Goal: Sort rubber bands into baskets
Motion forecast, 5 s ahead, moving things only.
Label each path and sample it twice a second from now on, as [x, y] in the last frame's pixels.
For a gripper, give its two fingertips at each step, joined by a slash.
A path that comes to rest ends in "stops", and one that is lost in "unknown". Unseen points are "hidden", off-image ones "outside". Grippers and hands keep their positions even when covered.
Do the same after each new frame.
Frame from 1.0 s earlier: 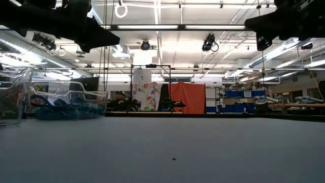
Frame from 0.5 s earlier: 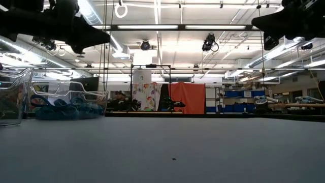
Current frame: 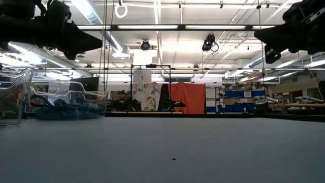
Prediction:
robot's left gripper: [103, 44]/[103, 42] [100, 48]/[100, 45] [96, 55]/[96, 52] [92, 51]/[91, 49] [88, 50]/[87, 47] [87, 45]/[86, 42] [87, 49]/[85, 47] stops
robot's right gripper: [255, 35]/[254, 36] [255, 30]/[255, 30] [255, 37]/[255, 37] [254, 38]/[254, 39] [254, 38]/[253, 38] [260, 36]/[259, 36] [258, 51]/[257, 51] [261, 50]/[260, 51] stops

